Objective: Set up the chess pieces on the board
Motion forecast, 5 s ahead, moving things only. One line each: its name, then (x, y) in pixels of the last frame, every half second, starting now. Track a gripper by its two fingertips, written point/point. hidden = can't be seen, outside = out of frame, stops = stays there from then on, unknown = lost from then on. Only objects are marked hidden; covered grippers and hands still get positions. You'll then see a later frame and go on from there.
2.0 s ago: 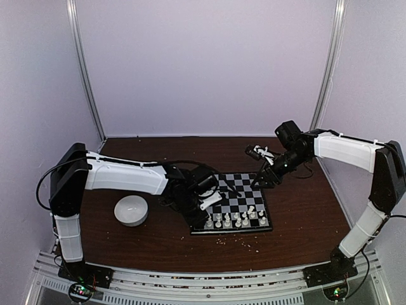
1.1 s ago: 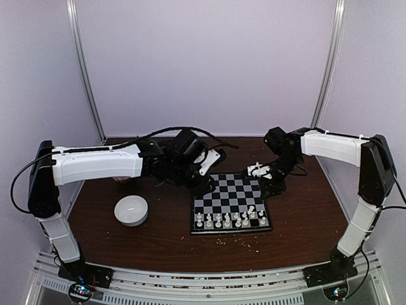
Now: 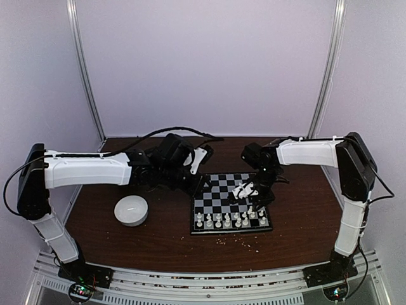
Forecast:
white chess knight: (251, 209) (249, 209) (249, 208) (248, 208) (249, 186) hidden hidden hidden (245, 163) (252, 172) (262, 189)
robot's left gripper: (205, 184)/(211, 187) (204, 187)/(210, 191) (205, 187)/(211, 190) (205, 187)/(211, 190) (209, 171)/(215, 172) (230, 168)/(235, 166) (241, 163)/(245, 160) (243, 162)/(246, 160) (245, 160)/(245, 160) (248, 169)/(249, 170) (261, 189)/(262, 190)
robot's right gripper: (255, 211)/(251, 203) (251, 212)/(248, 204) (254, 212)/(250, 204) (252, 210)/(250, 206) (252, 193)/(252, 190) (248, 159)/(249, 156) (247, 164)/(248, 160) (246, 165)/(247, 161) (248, 167)/(251, 159) (275, 164)/(281, 159) (272, 172)/(284, 162)

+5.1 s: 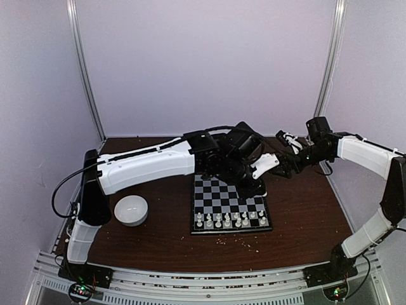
white chess knight: (263, 193) hidden hidden hidden hidden hidden hidden hidden (256, 222) stops
robot's left gripper: (263, 192)/(263, 193) (260, 212)/(261, 213) (259, 217)/(260, 218) (258, 219)/(258, 220) (256, 222)/(256, 222) (255, 222)/(255, 223) (254, 222)/(255, 223) (254, 220)/(256, 224) (256, 221)/(257, 222) (256, 218)/(258, 221) (255, 205)/(258, 211)

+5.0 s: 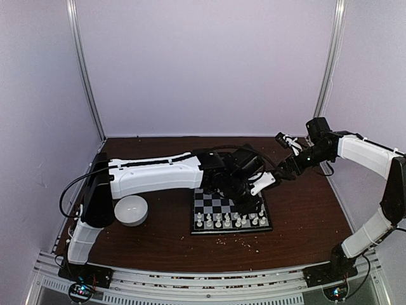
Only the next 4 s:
robot's left gripper: (255, 205)/(258, 211) (247, 210)/(251, 216) (246, 216)/(249, 220) (246, 216)/(249, 219) (246, 217)/(249, 220) (247, 218)/(248, 219) (248, 218)/(249, 220) (247, 215)/(250, 220) (199, 141)/(218, 156)
robot's right gripper: (272, 175)/(283, 165) (272, 175)/(283, 165) (272, 175)/(283, 165) (272, 175)/(283, 166) (272, 176)/(283, 166) (272, 176)/(283, 167) (272, 176)/(283, 167) (272, 176)/(283, 167) (295, 130)/(315, 122)

